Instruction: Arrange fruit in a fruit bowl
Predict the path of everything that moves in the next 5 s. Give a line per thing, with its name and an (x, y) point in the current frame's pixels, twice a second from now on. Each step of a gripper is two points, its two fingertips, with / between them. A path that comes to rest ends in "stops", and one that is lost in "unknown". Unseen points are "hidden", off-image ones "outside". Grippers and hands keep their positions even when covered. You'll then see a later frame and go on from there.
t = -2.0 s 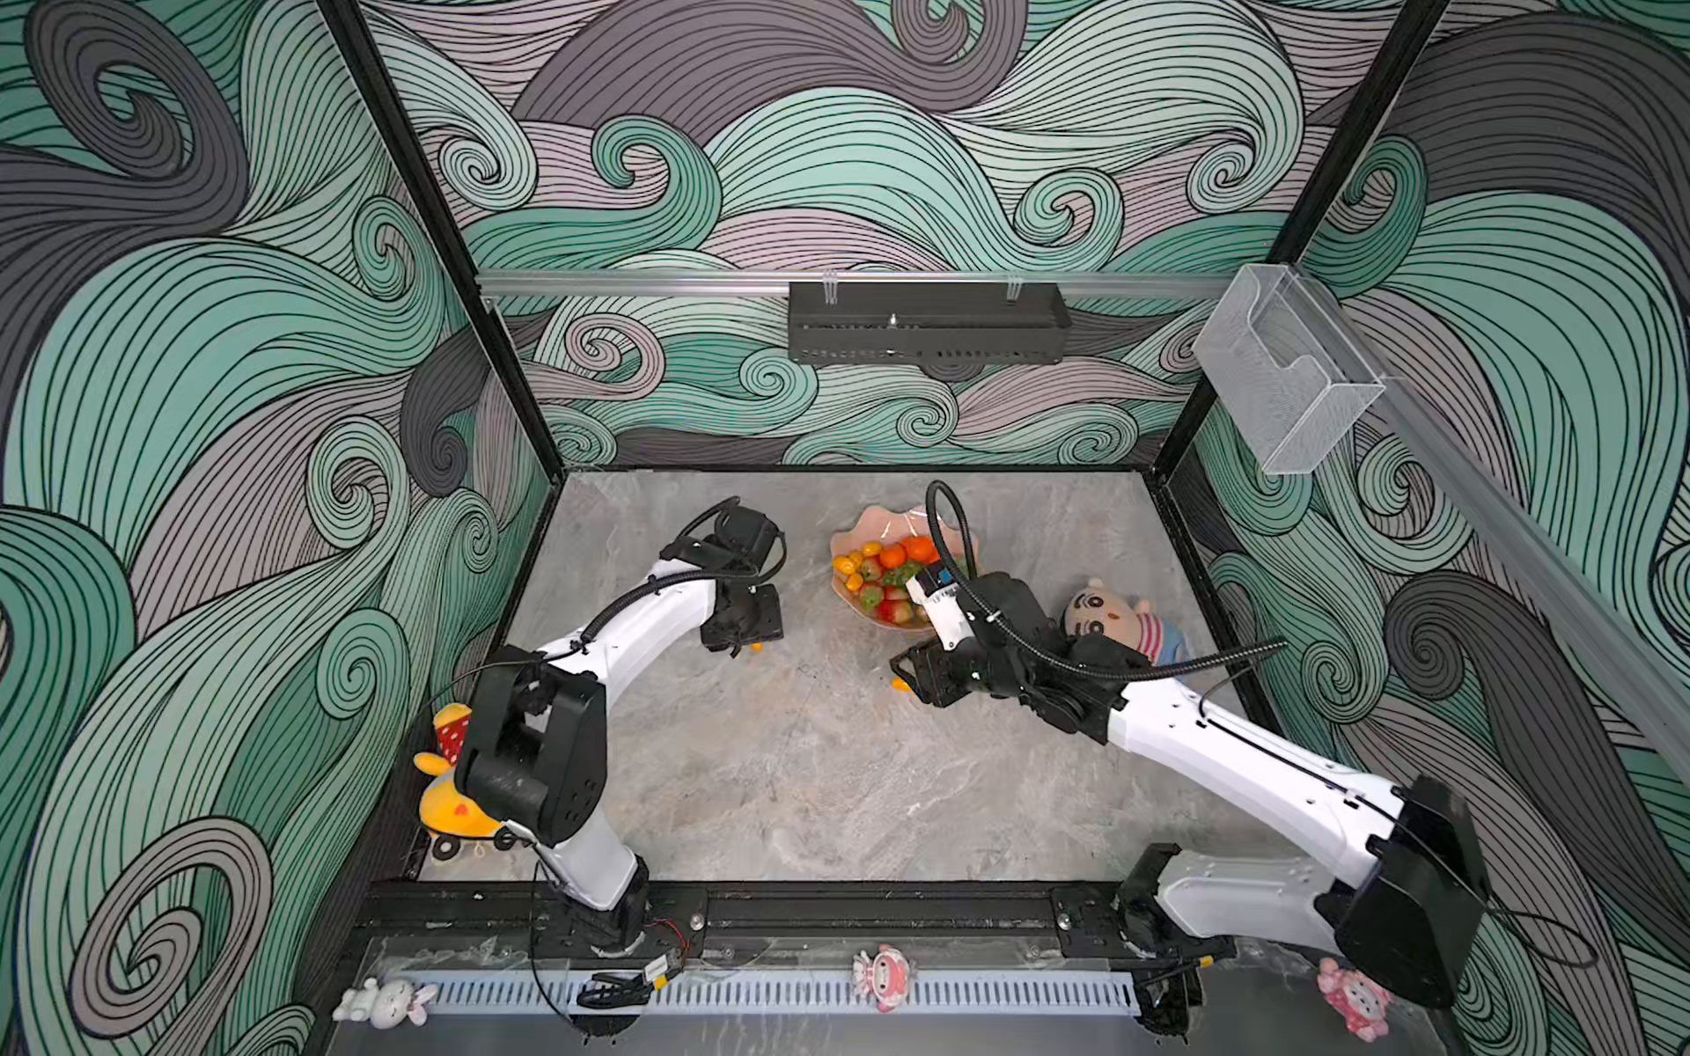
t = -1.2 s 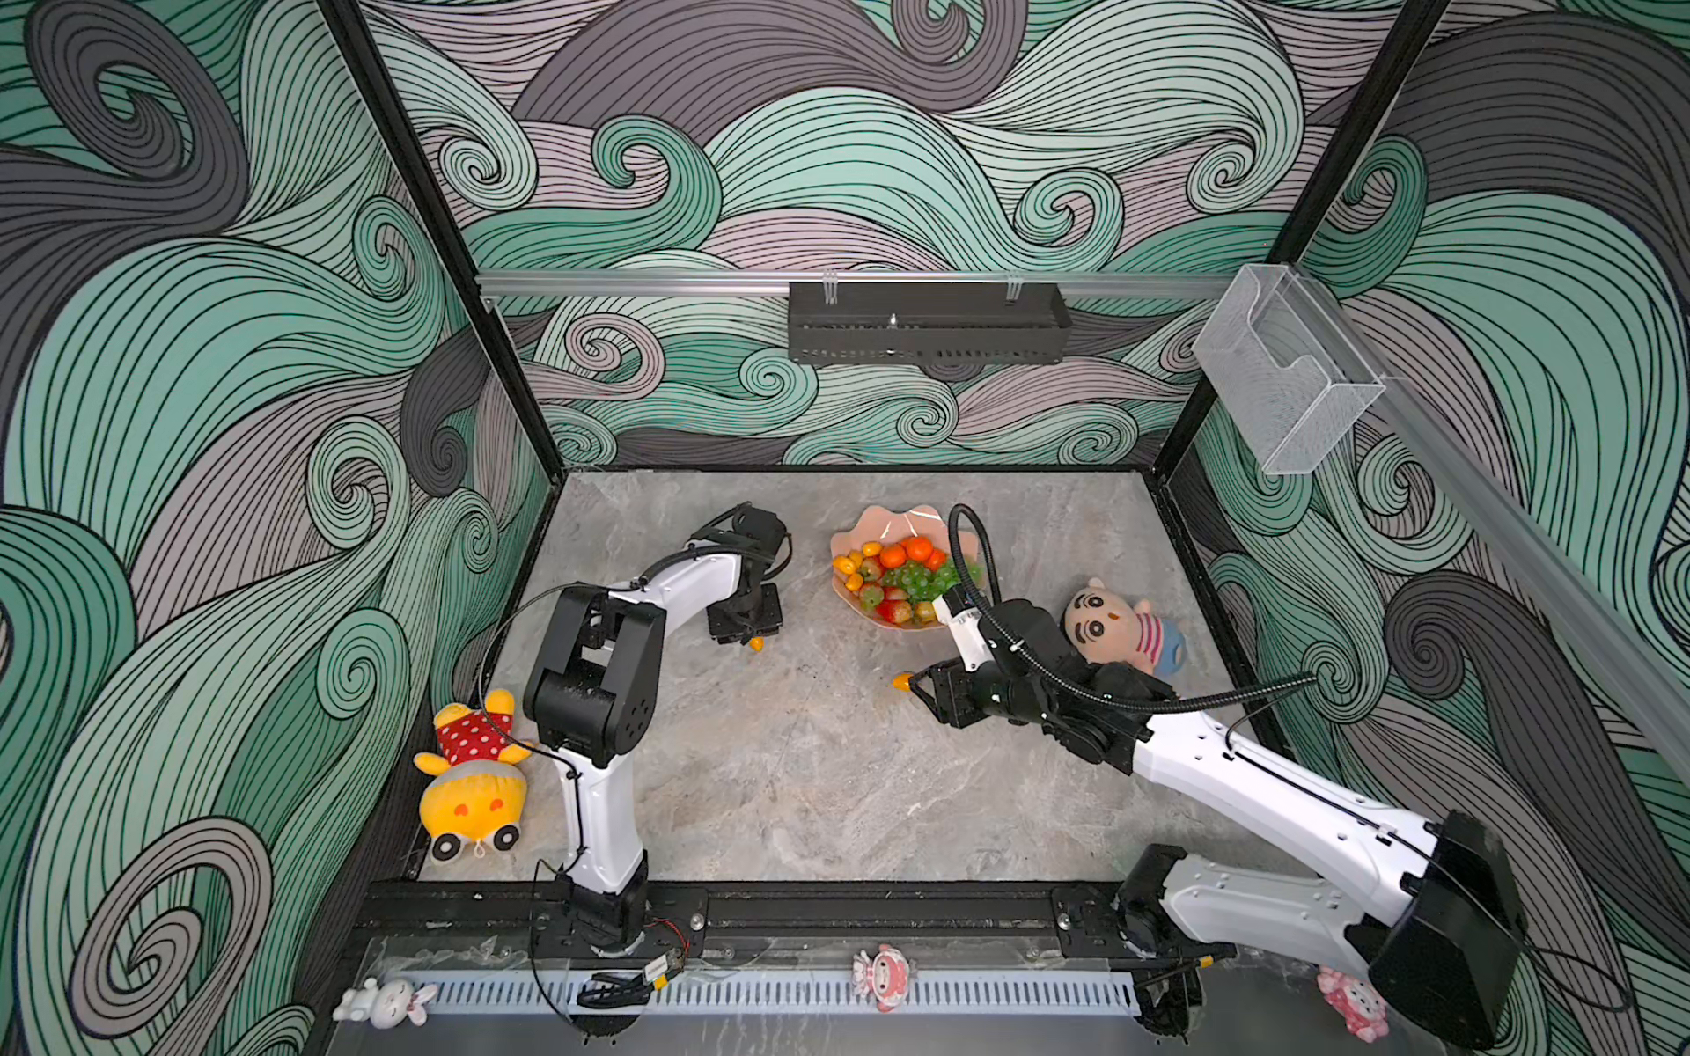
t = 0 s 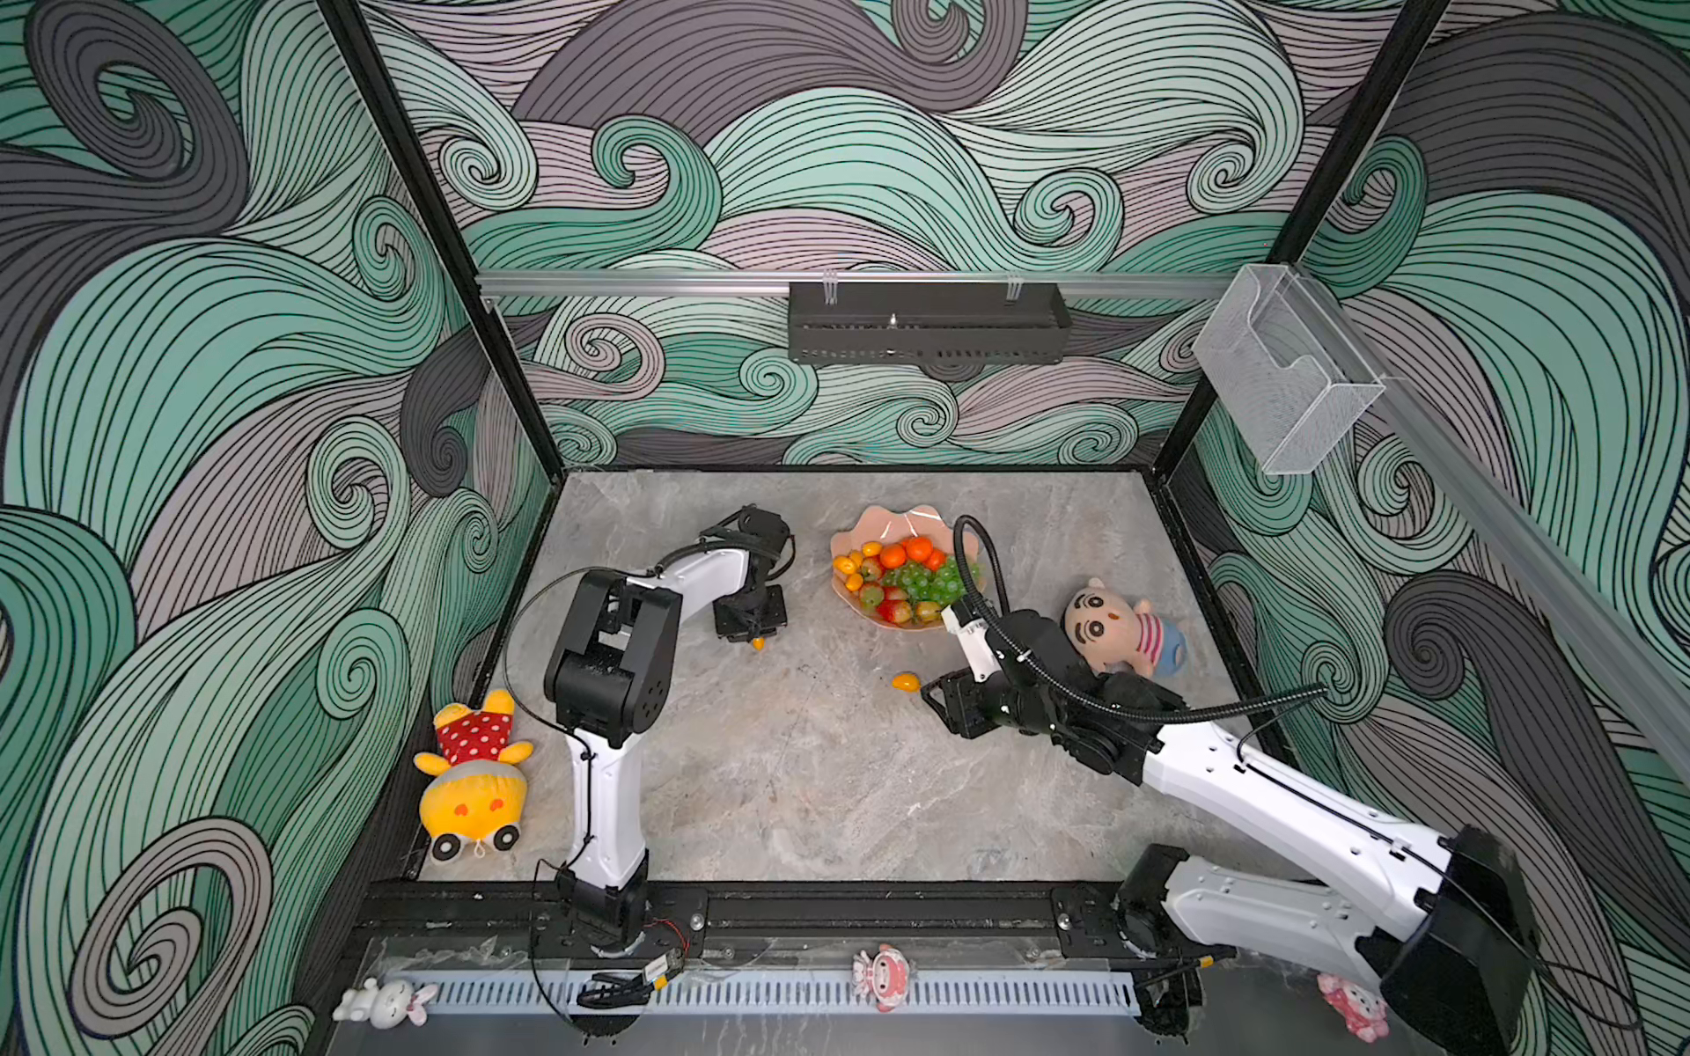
small orange kumquat: (758, 644) (792, 607) (833, 561) (850, 550) (855, 550) (858, 551) hidden (861, 552) stops
robot's left gripper: (750, 639)/(764, 637) (791, 597)/(804, 595) (828, 549)/(841, 548) (851, 532)/(864, 532) (855, 537)/(870, 537) (852, 538)/(874, 538) (859, 551)/(884, 553) (867, 679)/(896, 689) (889, 678)/(922, 690) (900, 670)/(931, 690) (902, 673)/(930, 696)
robot's right gripper: (923, 693)/(951, 682) (957, 657)/(987, 655) (955, 649)/(982, 650) (963, 656)/(989, 658) (970, 658)/(996, 660) (973, 669)/(1000, 670) (969, 699)/(999, 696) (978, 726)/(1014, 722) (1002, 722)/(1037, 724) stops

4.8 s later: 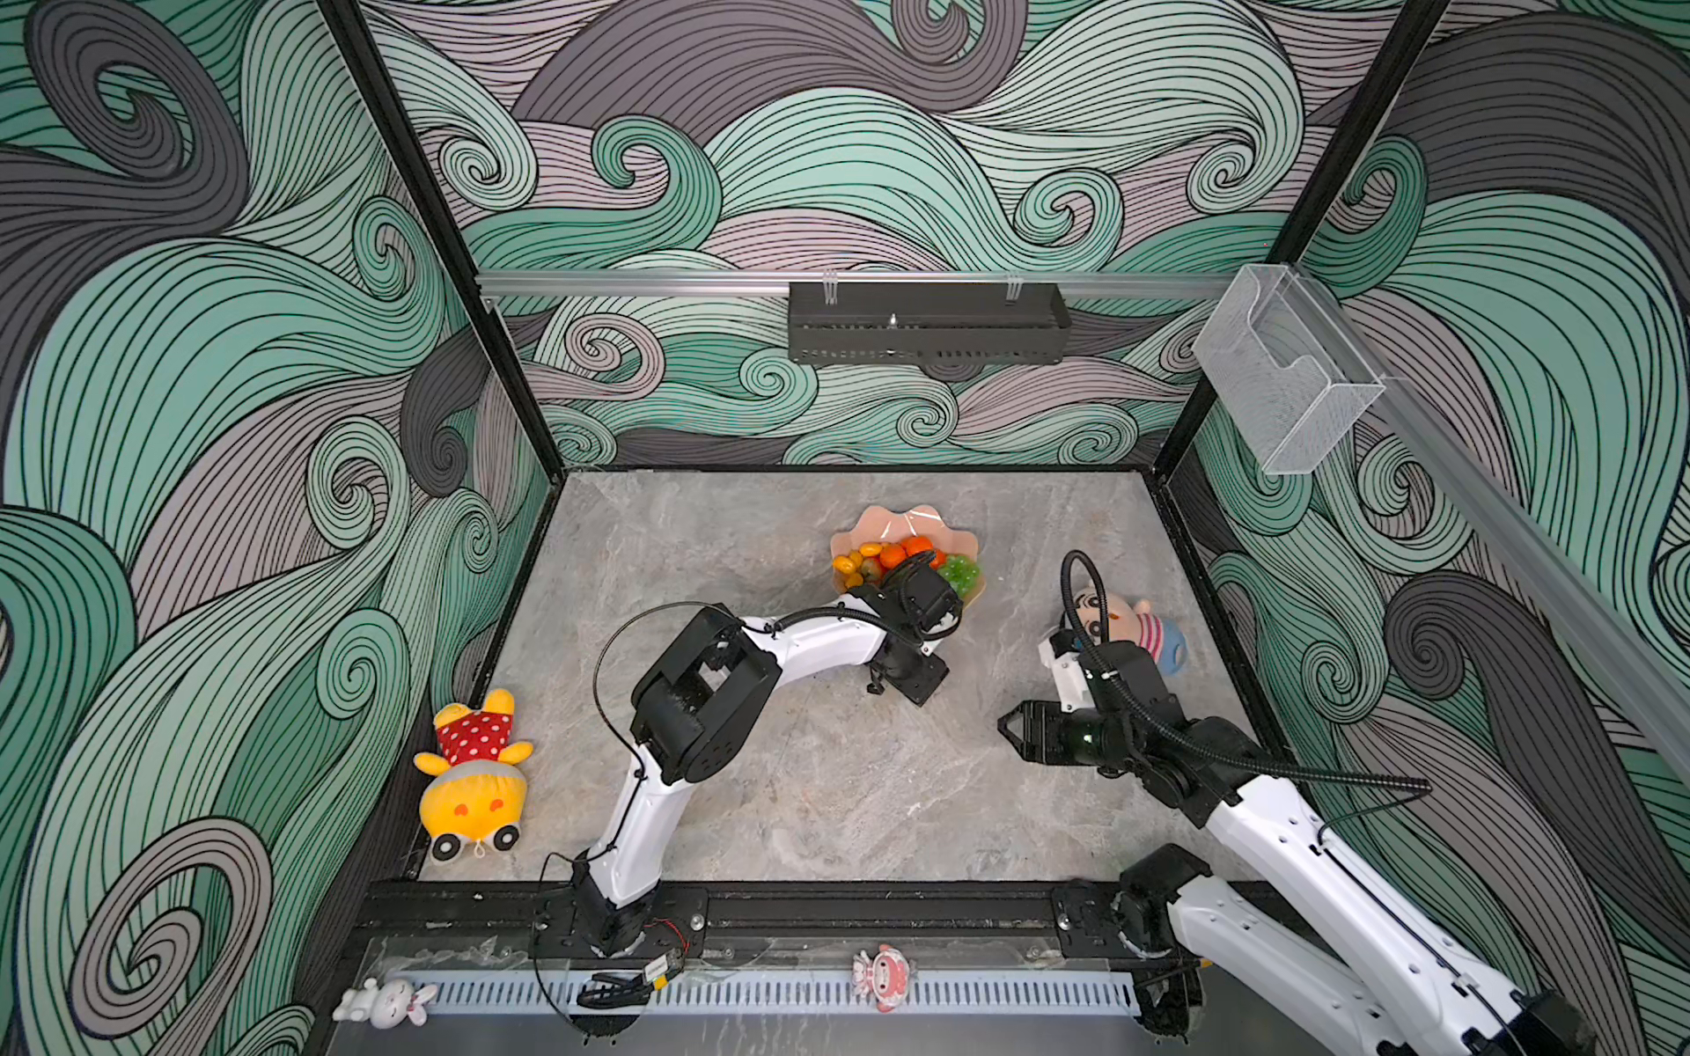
robot's left gripper: (904, 670)/(933, 693) (901, 680)/(922, 697) (903, 683)/(914, 692) (900, 663)/(912, 672) (885, 614)/(898, 620) (877, 557)/(889, 562) (866, 537)/(878, 541) (857, 532)/(881, 540) (849, 528)/(889, 540) (796, 537)/(857, 551) (643, 577)/(714, 573)
robot's right gripper: (1000, 725)/(1034, 727) (1000, 726)/(1033, 727) (1000, 725)/(1033, 726) (993, 707)/(1025, 708) (962, 647)/(994, 647) (942, 608)/(973, 607) (941, 597)/(971, 596) (949, 606)/(980, 605) (956, 607)/(989, 606) (990, 612)/(1039, 614) (1045, 614)/(1115, 614)

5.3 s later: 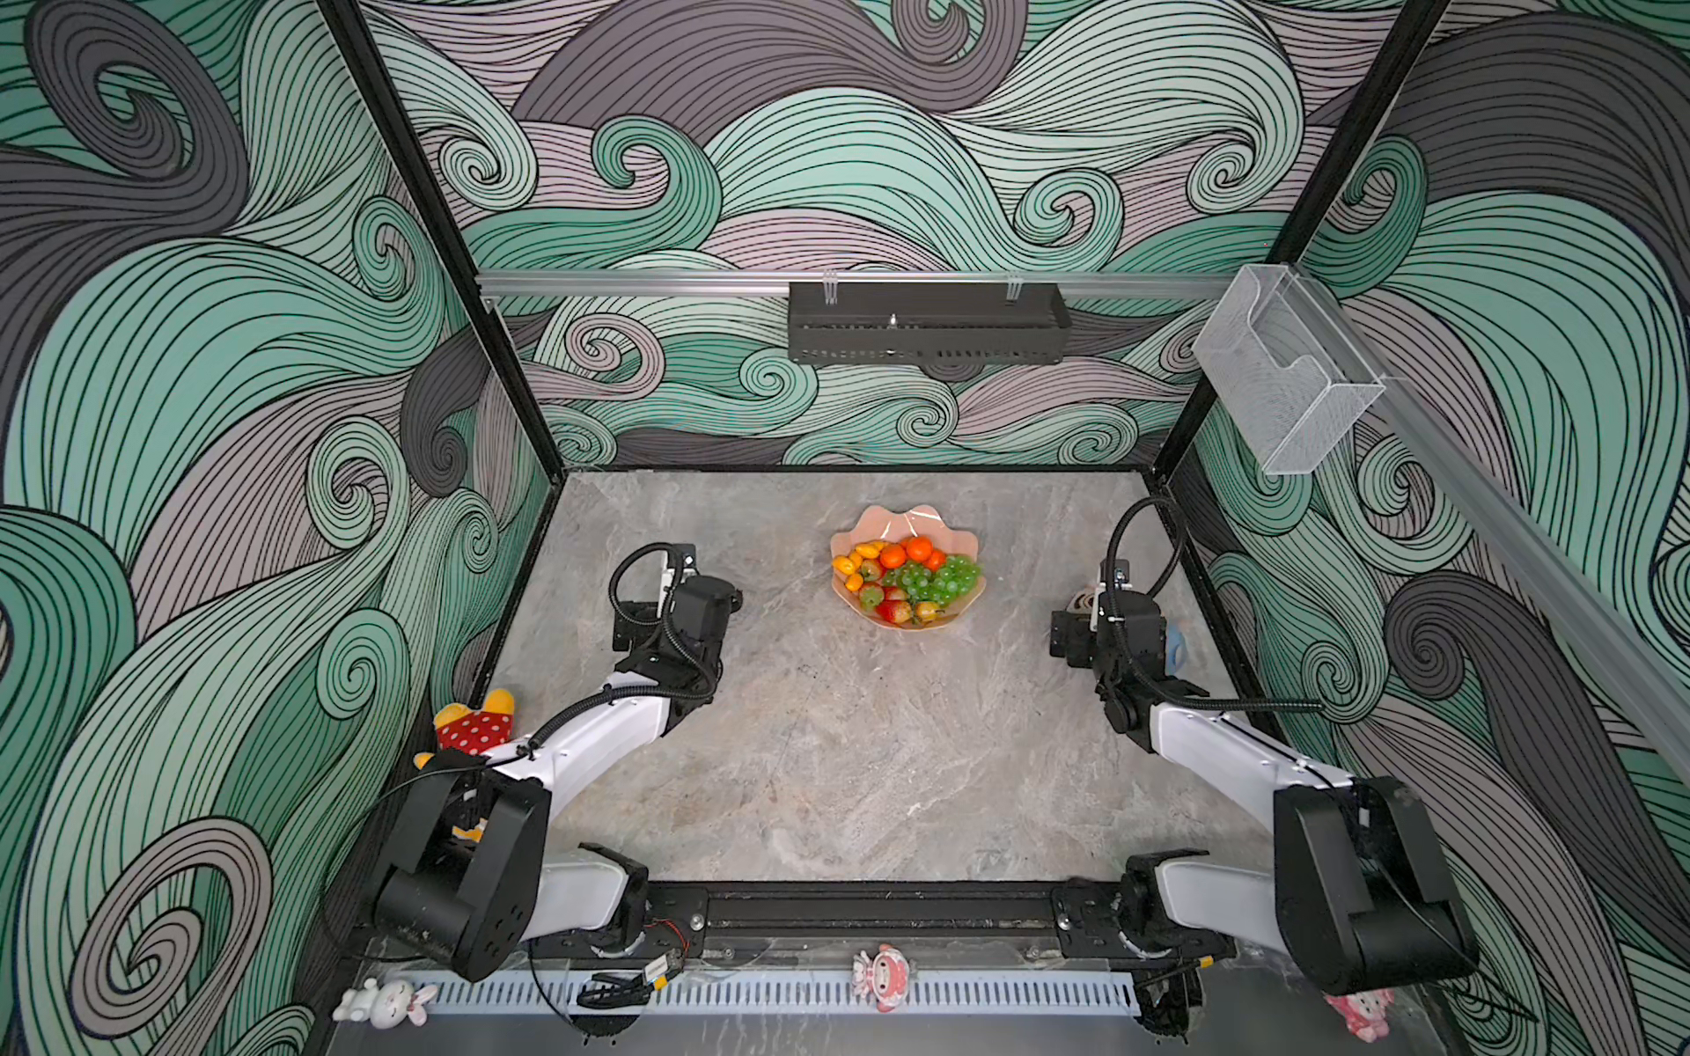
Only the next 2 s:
robot's left gripper: (622, 605)/(689, 602) (590, 627)/(657, 614) stops

